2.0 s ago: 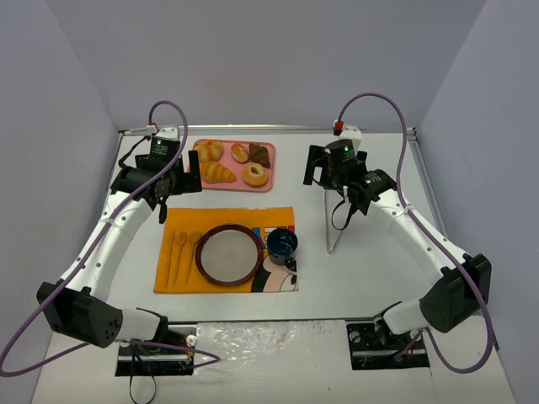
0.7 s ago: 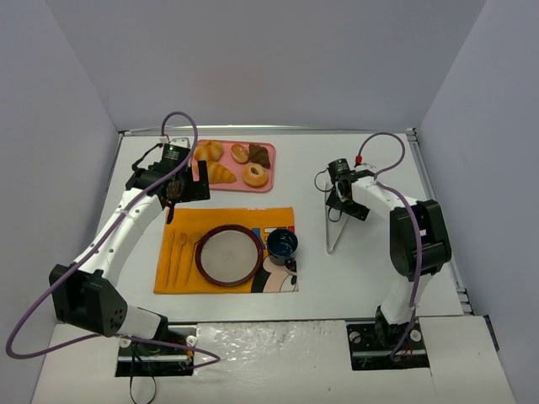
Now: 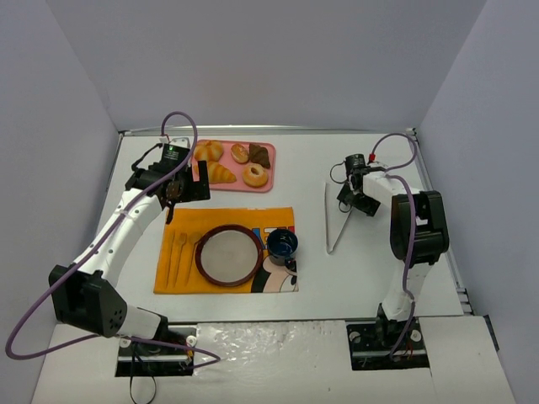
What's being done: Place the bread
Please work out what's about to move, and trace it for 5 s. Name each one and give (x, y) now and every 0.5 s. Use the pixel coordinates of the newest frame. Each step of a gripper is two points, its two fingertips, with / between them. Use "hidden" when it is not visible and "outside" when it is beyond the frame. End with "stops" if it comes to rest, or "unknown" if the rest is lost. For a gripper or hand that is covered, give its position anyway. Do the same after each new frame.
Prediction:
metal tongs: (336, 219) (336, 219) (335, 214) (333, 195) (300, 148) (279, 134) (263, 141) (248, 148) (255, 142) stops
robot's left gripper: (171, 197)/(204, 194) (172, 197)/(204, 194) (172, 198)/(204, 195) (176, 197)/(208, 193) (204, 178)/(231, 170) (241, 165)/(249, 154) (245, 153)/(248, 145) (248, 160)/(253, 155) (247, 166)/(255, 160) (251, 168)/(261, 161) (254, 166)/(263, 160)
robot's right gripper: (348, 204)/(368, 214) (349, 202)/(360, 207) (353, 204)/(355, 204) (352, 176)/(354, 177) (305, 128)/(306, 129) (266, 121)/(266, 122) (250, 133)/(250, 134) (240, 135)/(240, 137) (254, 127)/(254, 129) (251, 126)/(251, 127) (246, 128)/(246, 129)

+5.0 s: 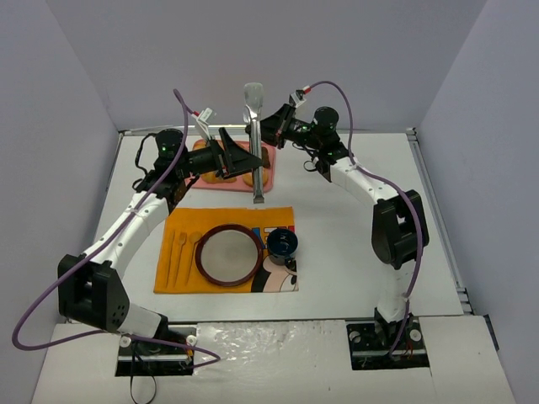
metal tongs: (255, 139) (253, 130) (246, 135) (244, 125) (244, 124) (252, 125) (251, 126) (250, 128) stops
robot's left gripper: (254, 167)/(263, 161) (254, 159)/(263, 153) (254, 155)/(263, 149) (252, 153)/(260, 148) (253, 155)/(259, 150) (252, 157)/(259, 152) (253, 158)/(259, 153) (254, 155)/(260, 150) stops
robot's right gripper: (246, 129)/(246, 130) (245, 120)/(245, 121) (238, 123)/(237, 124) (236, 113)/(236, 115) (236, 113)/(236, 114) (244, 116)/(244, 118) (242, 117)/(242, 118) (240, 119)/(240, 120) (239, 117)/(239, 118) (236, 116)/(236, 125) (236, 116)/(237, 127)

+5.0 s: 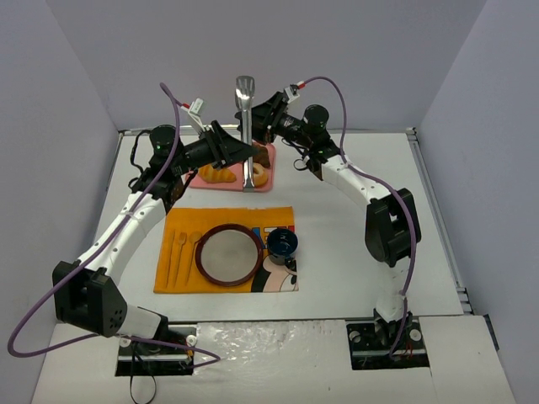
metal tongs: (246, 129) (249, 129) (253, 131) (251, 133) (242, 141) (224, 153) (208, 166) (204, 167) (222, 163) (232, 156) (236, 158)
robot's left gripper: (254, 153)/(258, 150) (252, 151)/(257, 149) (251, 150)/(255, 148) (246, 150)/(251, 148) (235, 160)/(243, 157) (211, 171)/(224, 168) (198, 178)/(212, 176) (195, 178)/(210, 176) (217, 173)/(231, 174) (227, 164)/(240, 165) (229, 165)/(242, 166)
robot's right gripper: (236, 115)/(238, 126) (241, 110)/(243, 121) (253, 102)/(253, 114) (281, 85)/(281, 97) (293, 109)/(299, 121) (282, 153)/(294, 161) (280, 183)/(294, 188) (281, 191)/(295, 196) (283, 193)/(298, 197) (286, 198)/(301, 202) (288, 204)/(303, 207)

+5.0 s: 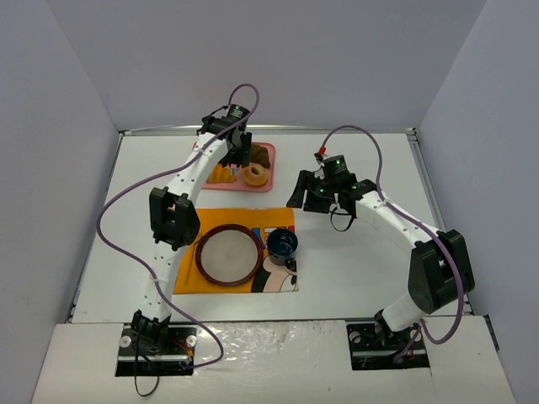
metal tongs: (236, 158) (236, 161) (236, 163) (232, 161) (224, 151) (206, 189) (208, 229) (217, 252) (221, 261) stops
small oval bread roll: hidden hidden hidden hidden hidden (212, 175) (218, 212) (227, 237) (231, 245) stops
robot's left gripper: (229, 165)/(242, 166) (229, 169)/(242, 170) (231, 170)/(239, 170) (227, 166)/(236, 167) (222, 156)/(231, 157) (200, 190)/(210, 191) (198, 243)/(208, 244) (211, 260)/(221, 262) (214, 267)/(224, 268) (213, 268)/(223, 269) (209, 267)/(223, 269)
robot's right gripper: (288, 205)/(303, 208) (289, 207)/(304, 210) (289, 207)/(304, 210) (291, 207)/(307, 210) (291, 203)/(314, 208) (297, 178)/(320, 186) (307, 169)/(329, 180) (307, 176)/(329, 187) stops

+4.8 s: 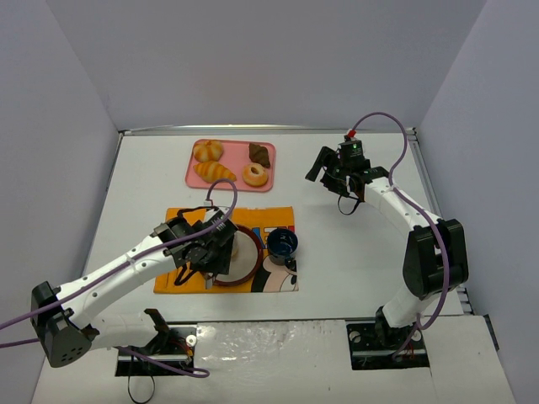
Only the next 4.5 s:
metal tongs: (221, 259) (220, 257) (238, 228) (276, 185) (297, 180) (309, 178) (310, 181) (311, 185) stops
robot's left gripper: (210, 267)/(224, 269) (208, 264)/(223, 266) (227, 230)/(242, 233) (270, 189)/(284, 191) (287, 192)/(299, 194) (303, 193)/(314, 195) (301, 197)/(315, 200) (299, 192)/(315, 195) (302, 182)/(319, 187) (262, 165)/(283, 172)
robot's right gripper: (307, 177)/(329, 187) (307, 177)/(329, 188) (308, 176)/(330, 187) (354, 155)/(376, 172) (378, 170)/(398, 190) (379, 175)/(400, 195) (378, 178)/(399, 198) (377, 178)/(398, 198) (376, 178)/(399, 198) (365, 177)/(392, 196)

